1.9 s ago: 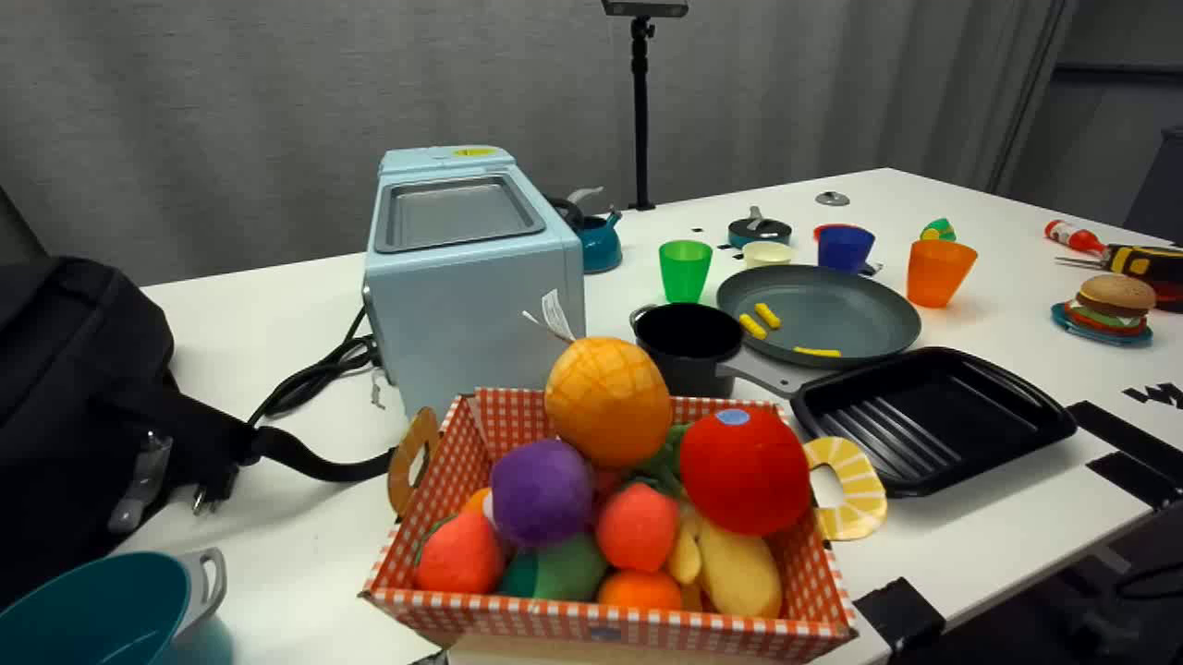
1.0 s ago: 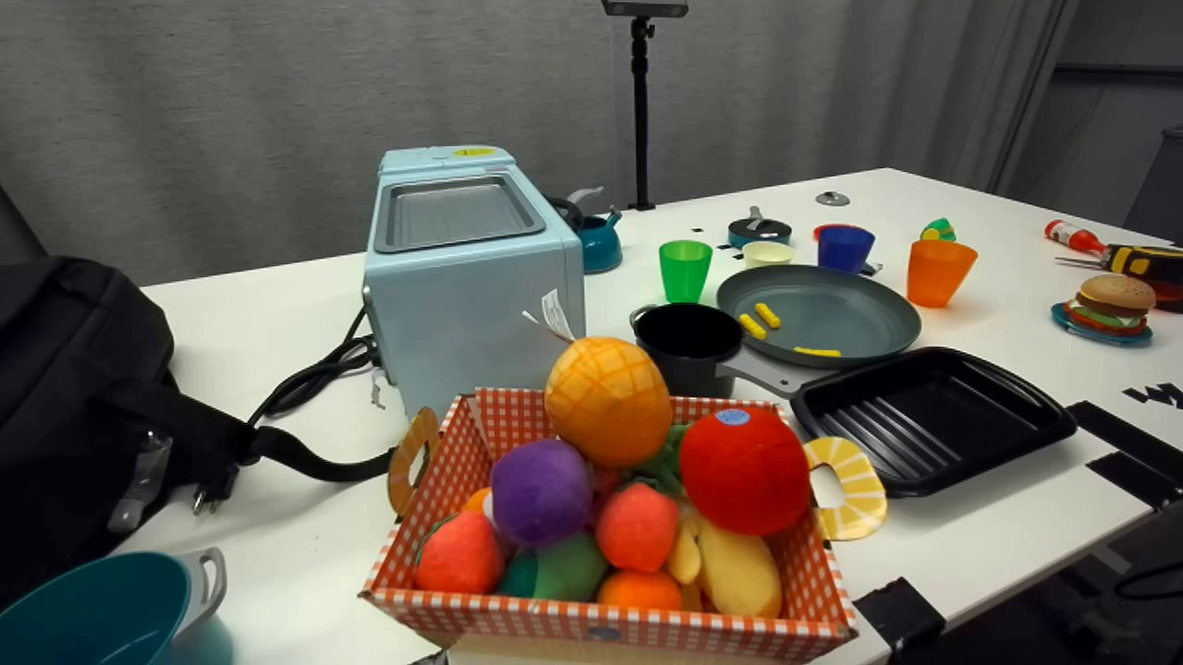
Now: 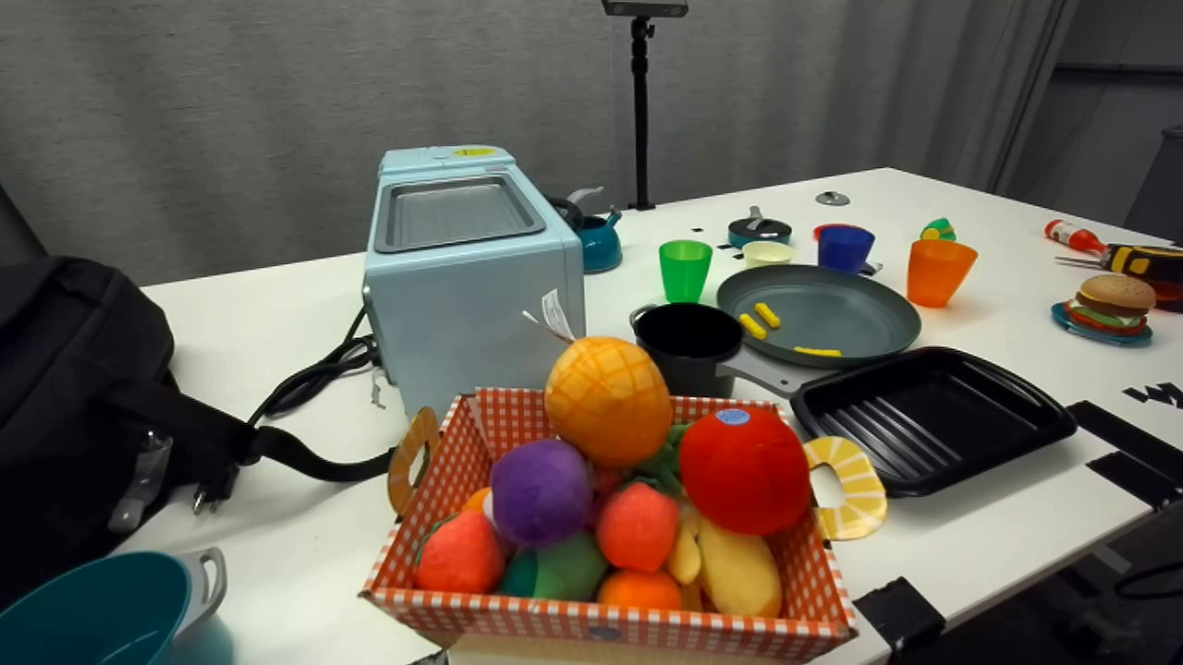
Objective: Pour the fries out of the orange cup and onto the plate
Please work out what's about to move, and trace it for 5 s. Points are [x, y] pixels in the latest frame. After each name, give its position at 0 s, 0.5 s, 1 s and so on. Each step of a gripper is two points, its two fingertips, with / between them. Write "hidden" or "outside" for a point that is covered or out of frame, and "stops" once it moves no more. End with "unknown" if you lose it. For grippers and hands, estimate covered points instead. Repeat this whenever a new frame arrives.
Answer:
gripper: outside outside [1143, 123]/[1099, 140] [1121, 139]/[1075, 157] [1100, 181]/[1047, 200] [1059, 206]/[1001, 224] [1042, 215]/[980, 232] [1006, 219]/[947, 235] [973, 227]/[916, 242] [969, 229]/[912, 244] [980, 219]/[922, 233]

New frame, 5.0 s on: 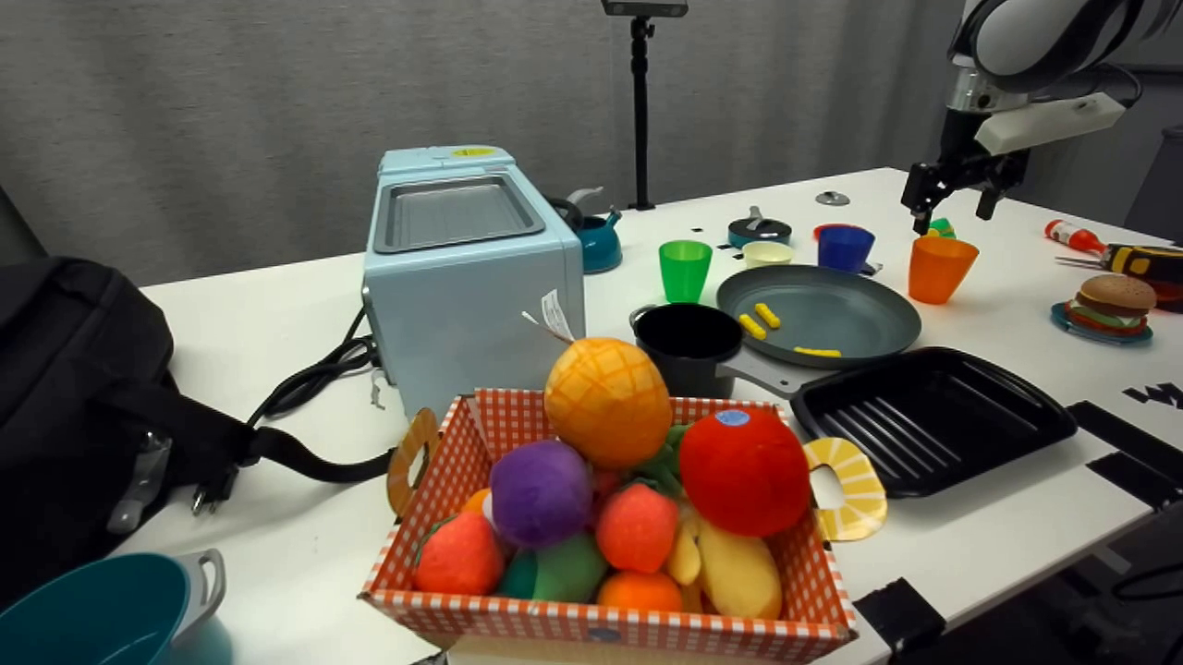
orange plastic cup: [939, 273] [940, 273] [962, 275] [979, 270] [959, 260] [903, 199] [857, 177] [835, 180] [848, 142] [823, 99] [812, 64]
gripper: [980, 219]/[922, 233] [1011, 239]/[950, 255] [1036, 259]/[976, 276] [1016, 261]/[991, 268] [984, 241]/[980, 243] [933, 182]/[930, 183] [865, 139]/[863, 140] [845, 154]/[844, 155] [860, 118]/[859, 120] [834, 56]/[833, 58] [841, 79]/[839, 82]

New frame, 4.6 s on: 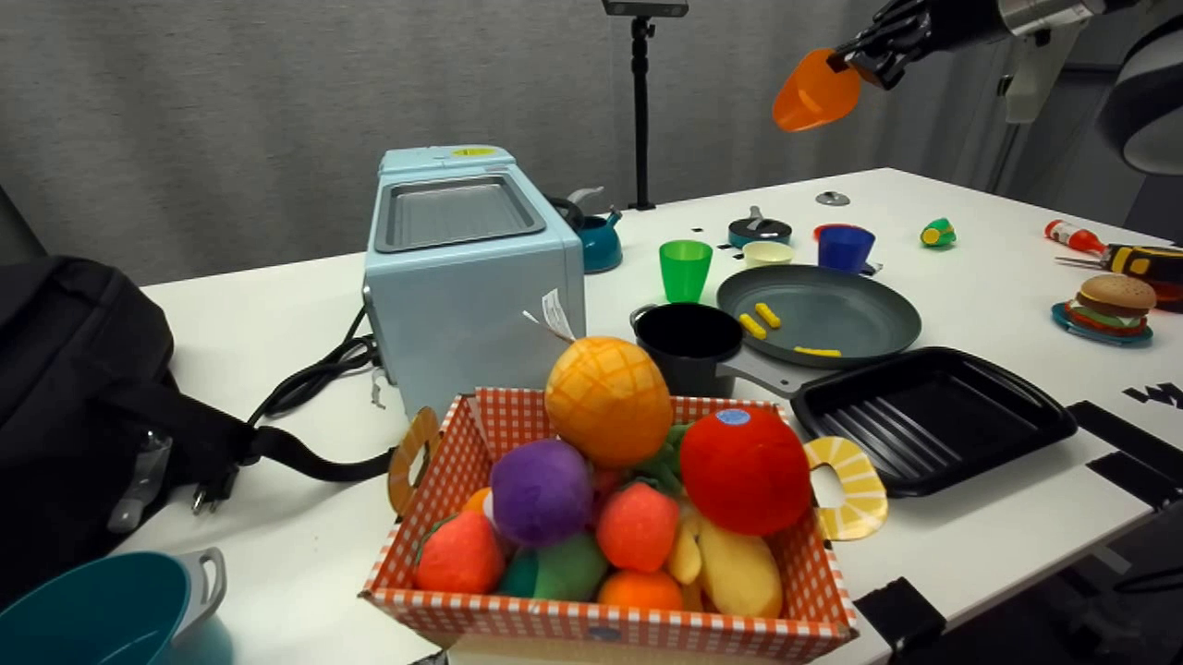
orange plastic cup: [817, 91] [811, 57] [805, 24] [800, 2] hidden hidden hidden hidden hidden hidden [921, 57]
yellow toy fry: hidden hidden hidden hidden hidden hidden [858, 54] [815, 201] [778, 329] stops
yellow toy fry: hidden hidden hidden hidden hidden hidden [876, 43] [842, 188] [813, 314] stops
gripper: [830, 62]/[828, 65] [845, 78]/[843, 81] outside outside outside outside outside outside outside outside [940, 48]/[937, 49]

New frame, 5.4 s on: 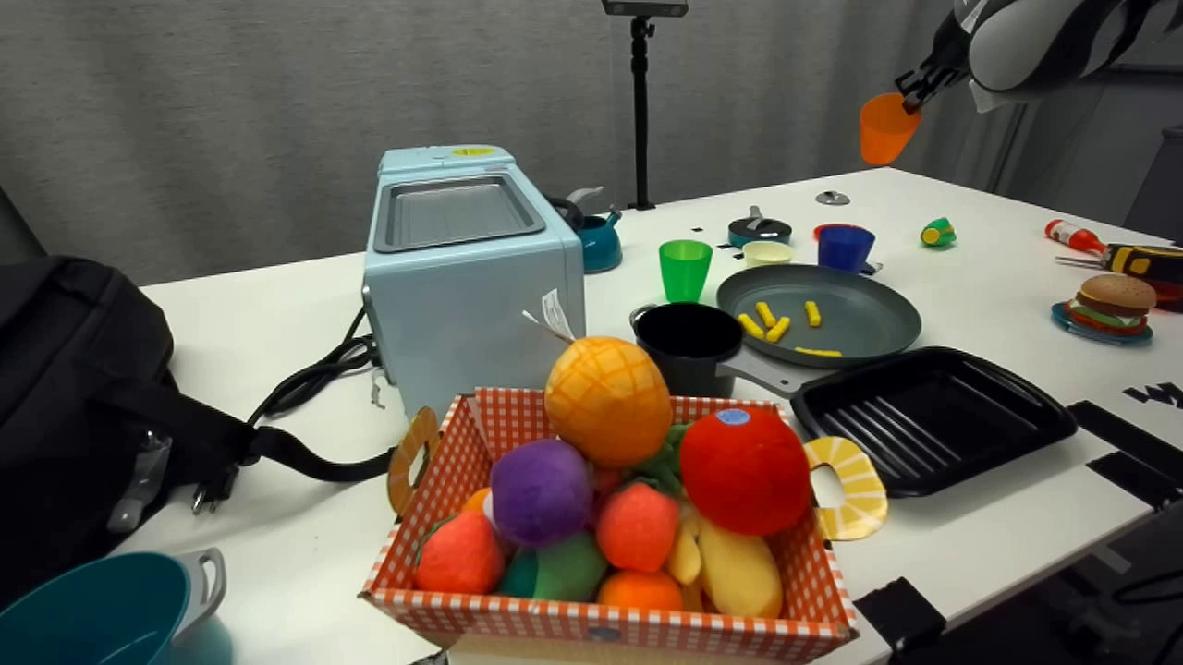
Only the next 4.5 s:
orange plastic cup: [889, 127] [918, 185] [961, 243] [962, 263] [948, 268] [951, 275] stops
gripper: [909, 108]/[907, 109] [940, 163]/[937, 164] [989, 224]/[987, 225] [994, 248]/[991, 248] [970, 244]/[967, 245] [974, 247]/[965, 250] [988, 241]/[957, 251] [986, 185]/[924, 202] [936, 115]/[876, 126] [905, 84]/[847, 88]

